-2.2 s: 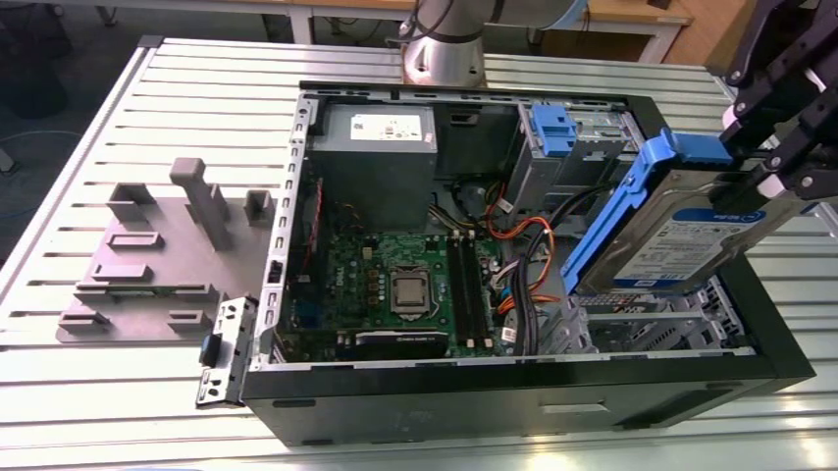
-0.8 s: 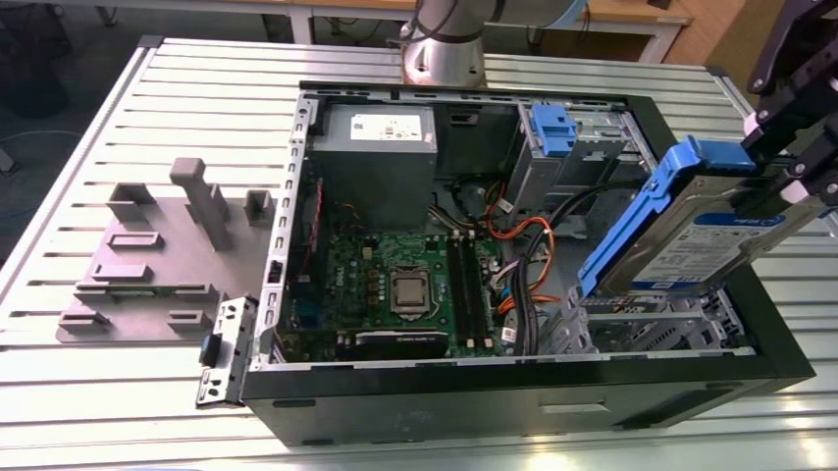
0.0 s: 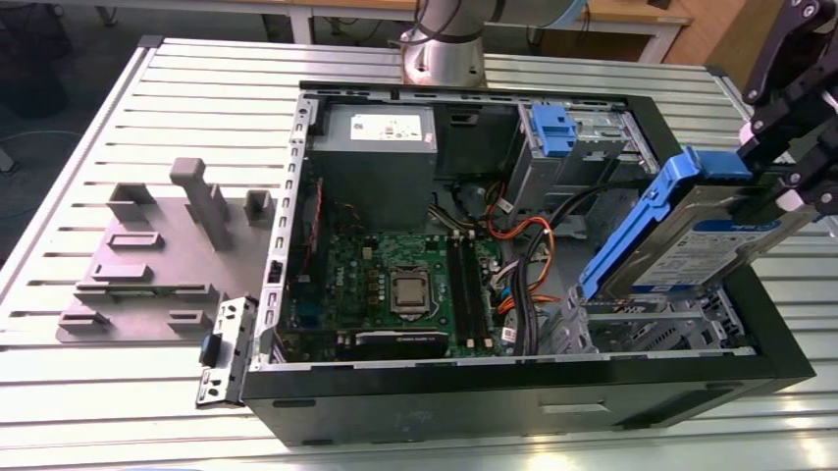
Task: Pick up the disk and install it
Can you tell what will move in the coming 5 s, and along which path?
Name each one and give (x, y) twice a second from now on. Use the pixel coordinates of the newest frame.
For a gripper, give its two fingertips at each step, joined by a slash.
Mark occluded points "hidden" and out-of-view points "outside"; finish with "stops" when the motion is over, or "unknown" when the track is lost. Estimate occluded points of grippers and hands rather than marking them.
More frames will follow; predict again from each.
hard disk in blue caddy: (702, 230) (700, 234) (701, 234) (701, 235) (701, 236) (699, 239) (696, 241) (693, 245) (688, 249) (683, 254) (679, 259)
gripper: (731, 179)/(750, 210) (728, 183)/(746, 214) (729, 182)/(748, 213) (731, 185)/(749, 216) (730, 186)/(748, 217) (727, 189)/(745, 220) (726, 191)/(744, 222) (722, 195)/(740, 226) (717, 201)/(735, 231) (711, 209)/(727, 239) (704, 217)/(720, 246)

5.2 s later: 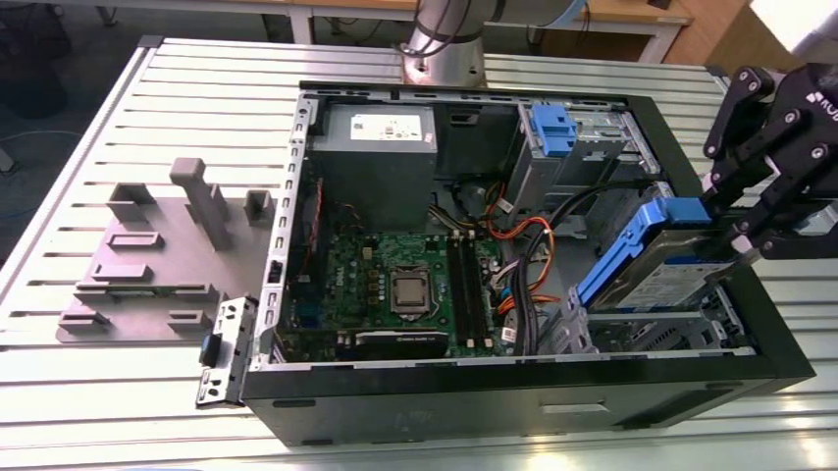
hard disk in blue caddy: (677, 260) (674, 264) (671, 267) (668, 271) (663, 275) (658, 280) (653, 285) (653, 285) (653, 285) (653, 285) (645, 294)
gripper: (701, 220)/(717, 250) (697, 225)/(713, 254) (697, 225)/(712, 254) (693, 230)/(708, 259) (687, 237)/(701, 266) (681, 245)/(695, 273) (676, 251)/(689, 279) stops

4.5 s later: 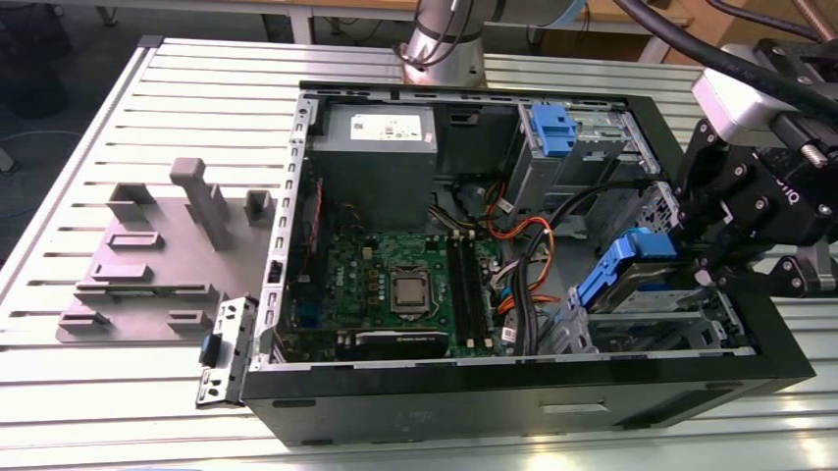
hard disk in blue caddy: (653, 285) (645, 294) (637, 302) (629, 310) (621, 319) stops
gripper: (675, 252)/(688, 280) (673, 247)/(691, 285) (668, 245)/(687, 288) (661, 248)/(680, 291) (656, 251)/(675, 292) stops

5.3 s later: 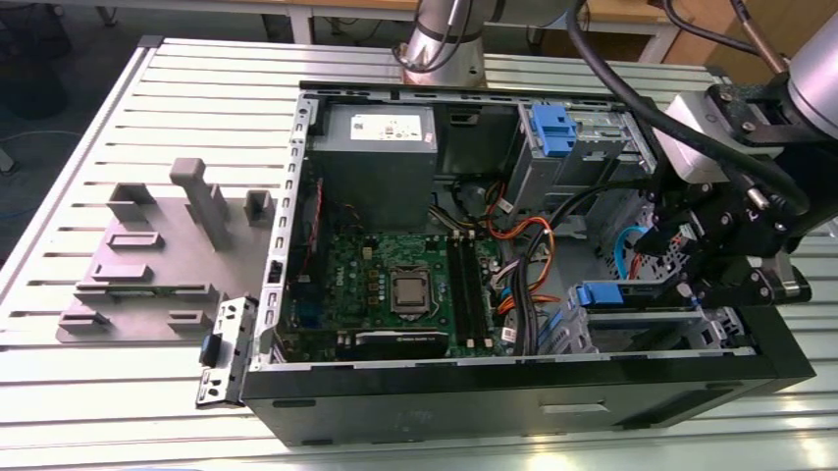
gripper: (654, 252)/(674, 293) (656, 249)/(677, 290) (656, 249)/(677, 290) (654, 245)/(674, 286) (652, 243)/(672, 283) (652, 242)/(672, 282) (655, 241)/(675, 281) (656, 239)/(676, 279) (661, 232)/(682, 273) stops

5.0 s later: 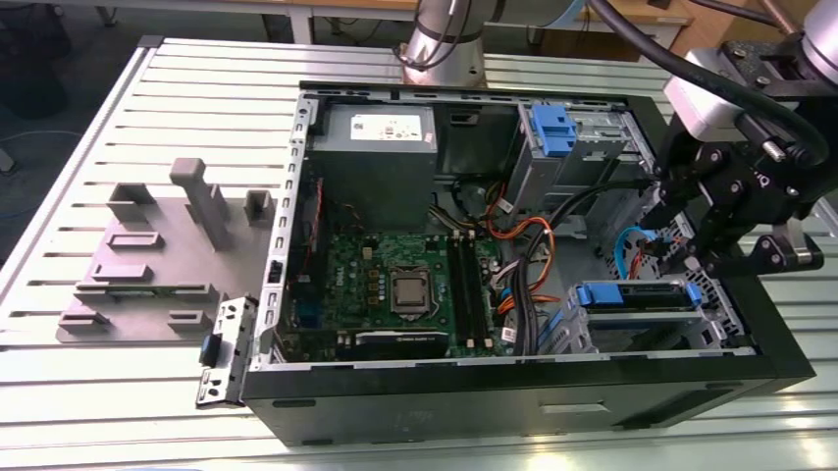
gripper: (659, 228)/(680, 268) (661, 227)/(682, 266) (661, 224)/(682, 263) (657, 225)/(677, 263) (652, 230)/(672, 267) (652, 230)/(671, 268) (652, 230)/(671, 268) (653, 236)/(668, 264) (657, 244)/(663, 256) stops

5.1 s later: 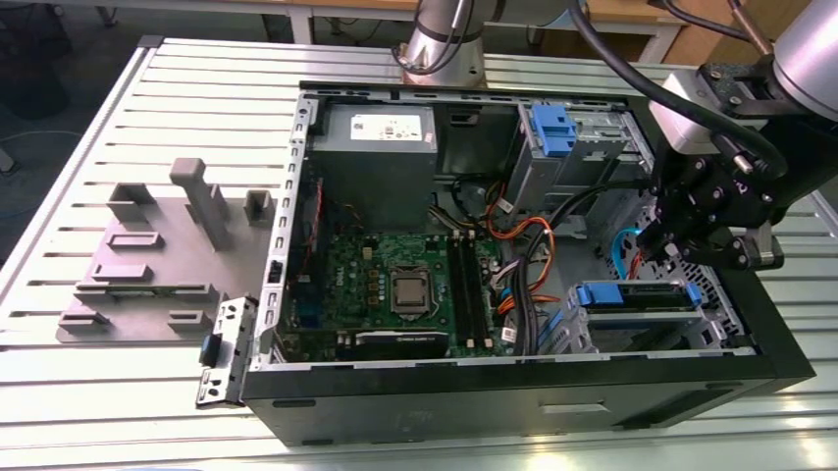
gripper: (657, 245)/(662, 256) (657, 244)/(663, 256) (655, 241)/(664, 259) (659, 235)/(668, 254) (661, 233)/(671, 252) (669, 233)/(679, 252) (667, 236)/(677, 254) (667, 236)/(677, 254) (670, 242)/(673, 248) stops

